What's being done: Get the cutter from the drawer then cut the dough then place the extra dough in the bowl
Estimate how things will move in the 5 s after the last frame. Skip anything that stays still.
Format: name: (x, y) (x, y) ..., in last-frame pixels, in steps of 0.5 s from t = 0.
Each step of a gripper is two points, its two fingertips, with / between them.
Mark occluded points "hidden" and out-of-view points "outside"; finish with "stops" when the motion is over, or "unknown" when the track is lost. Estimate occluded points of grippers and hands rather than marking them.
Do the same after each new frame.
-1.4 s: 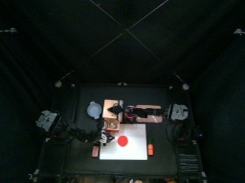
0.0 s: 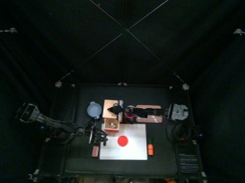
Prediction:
round metal cutter: (113, 125) (113, 125) (113, 125) (113, 125) (113, 125) (113, 125) (113, 125) (113, 125) (112, 124) (111, 124) (118, 126)
left gripper: (108, 134)/(108, 139) (107, 127)/(106, 134) (106, 127)/(105, 135) (105, 125)/(104, 134) (103, 125)/(101, 133) (103, 125)/(101, 133) (102, 125)/(101, 133) (103, 124)/(101, 132) (103, 123)/(101, 131) (103, 122)/(102, 130) (103, 121)/(102, 129)
right gripper: (107, 109)/(107, 110) (108, 111)/(108, 113) (110, 119)/(110, 120) (111, 122)/(111, 123) (111, 123)/(111, 125) (112, 123)/(112, 126) (113, 123)/(113, 126) (113, 123)/(113, 126) (113, 123)/(113, 126) (112, 123)/(112, 125) (120, 125)/(120, 127)

